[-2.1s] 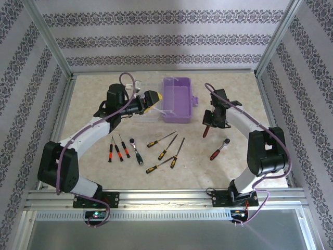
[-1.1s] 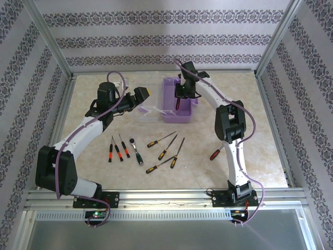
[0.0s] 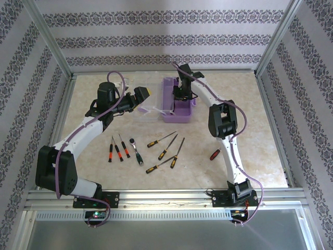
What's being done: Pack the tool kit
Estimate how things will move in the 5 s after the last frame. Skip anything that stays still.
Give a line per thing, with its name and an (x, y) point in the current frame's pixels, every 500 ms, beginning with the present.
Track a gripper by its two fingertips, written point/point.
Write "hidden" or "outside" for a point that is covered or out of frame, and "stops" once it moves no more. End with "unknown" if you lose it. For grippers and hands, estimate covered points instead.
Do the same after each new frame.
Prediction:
red-handled ratchet wrench: (220, 149) (220, 149) (220, 149) (220, 149) (220, 150) (220, 150) (213, 140) (196, 107) (182, 99) (179, 99) (178, 101)
robot's left gripper: (142, 101)/(150, 93) (143, 101)/(151, 93) (162, 113)/(171, 108) (166, 116)/(175, 112) (166, 116)/(175, 112) (166, 116)/(175, 112) (163, 115)/(173, 111) (140, 101)/(152, 95) (128, 99)/(137, 89) stops
robot's right gripper: (175, 99)/(178, 99) (186, 92)/(190, 93) (217, 135)/(222, 137) (219, 143)/(226, 145) (219, 147)/(222, 148) (220, 147)/(220, 147) (213, 137)/(213, 137) (195, 104)/(196, 104) (180, 93)/(181, 93) (178, 97)/(178, 97) (177, 98)/(179, 98)

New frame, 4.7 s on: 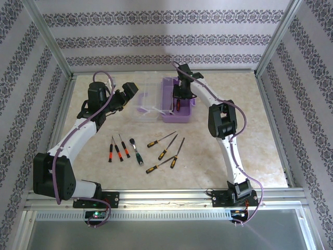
green-handled ratchet wrench: (137, 152) (137, 152) (137, 152) (137, 152) (137, 152) (137, 152) (137, 152) (137, 152) (135, 153) (135, 152) (138, 145)
robot's left gripper: (129, 98)/(138, 88) (130, 98)/(138, 88) (125, 100)/(135, 90) (113, 99)/(126, 90) (122, 117)/(137, 113) (127, 146)/(137, 144) (131, 147)/(137, 146) (132, 145)/(136, 144) (132, 147)/(136, 147) (134, 146)/(135, 146) (137, 138)/(138, 138)
robot's right gripper: (178, 97)/(178, 97) (176, 99)/(179, 99) (178, 89)/(182, 90) (193, 105)/(199, 106) (186, 113)/(192, 113) (184, 120)/(188, 120) (184, 119)/(189, 119) (184, 119)/(189, 120) (184, 119)/(188, 120) (182, 120)/(187, 120) (171, 125)/(177, 124)

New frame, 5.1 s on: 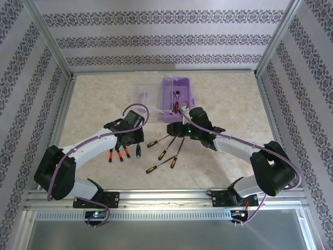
green-handled ratchet wrench: (138, 144) (146, 133) (151, 126) (153, 125) (159, 118) (173, 93) (178, 91) (179, 97) (180, 101) stops
robot's left gripper: (138, 137)/(139, 137) (146, 123)/(147, 123) (152, 121)/(153, 121) (147, 122)/(157, 119) (111, 122)/(128, 116) (105, 140)/(122, 134) (109, 143)/(125, 137) (109, 143)/(125, 137) (107, 142)/(123, 136) (103, 139)/(119, 133) (103, 133)/(120, 127)
robot's right gripper: (167, 128)/(173, 127) (153, 135)/(160, 132) (150, 137)/(153, 136) (151, 137)/(152, 137) (155, 135)/(156, 135) (171, 100)/(172, 100) (178, 105)/(180, 105) (181, 105)/(182, 105) (179, 104)/(183, 106) (183, 87)/(189, 89) (180, 116)/(184, 117)

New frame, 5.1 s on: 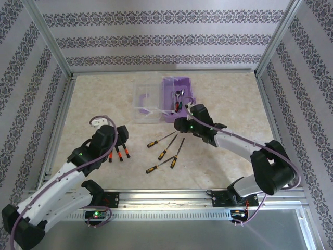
small orange and black screwdriver: (124, 146) (124, 146) (124, 146) (124, 146) (125, 146) (127, 140) (134, 117) (150, 92) (154, 92) stops
robot's left gripper: (106, 133)/(122, 128) (117, 137)/(127, 134) (122, 142)/(130, 140) (122, 146)/(129, 144) (123, 147)/(128, 146) (126, 146)/(127, 146) (130, 116)/(131, 116) (152, 90)/(153, 90) (154, 92)/(154, 92) (152, 93)/(157, 93) (149, 88)/(157, 88)
robot's right gripper: (176, 122)/(180, 122) (180, 122)/(185, 122) (179, 122)/(185, 122) (179, 121)/(184, 121) (178, 121)/(184, 121) (179, 121)/(184, 121) (179, 121)/(185, 121) (182, 119)/(187, 120) stops

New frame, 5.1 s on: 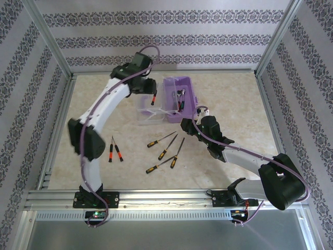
small orange and black screwdriver: (111, 150) (111, 150) (112, 150) (113, 149) (114, 149) (113, 139) (131, 106) (152, 91) (156, 93) (157, 95) (158, 95)
robot's left gripper: (143, 89)/(152, 89) (102, 144)/(109, 142) (109, 149)/(115, 146) (112, 148)/(115, 147) (114, 148)/(114, 147) (112, 138)/(113, 138) (127, 107)/(127, 107) (153, 84)/(153, 84) (156, 92)/(157, 92) (156, 92)/(158, 92) (154, 93)/(160, 93)
robot's right gripper: (183, 119)/(188, 120) (177, 124)/(182, 124) (176, 124)/(182, 124) (176, 124)/(182, 124) (177, 123)/(183, 123) stops

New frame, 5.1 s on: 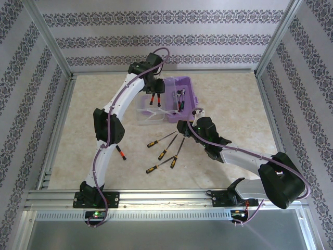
small orange and black screwdriver: (119, 149) (119, 149) (119, 149) (118, 146) (117, 143) (130, 113) (151, 92) (157, 94) (156, 96) stops
robot's left gripper: (154, 92)/(161, 91) (129, 101)/(138, 100) (112, 146)/(120, 144) (115, 151)/(118, 150) (116, 150)/(117, 150) (125, 103)/(126, 103) (158, 90)/(159, 90) (157, 94)/(157, 94) (154, 94)/(157, 95) (150, 91)/(157, 91) (134, 89)/(153, 90)
robot's right gripper: (179, 121)/(185, 121) (179, 121)/(185, 121) (163, 129)/(171, 126) (157, 134)/(167, 129) (157, 134)/(167, 129) (169, 125)/(181, 122) (177, 121)/(188, 120) (177, 121)/(189, 121) (178, 121)/(189, 121) (178, 121)/(189, 121) (181, 122)/(190, 122)

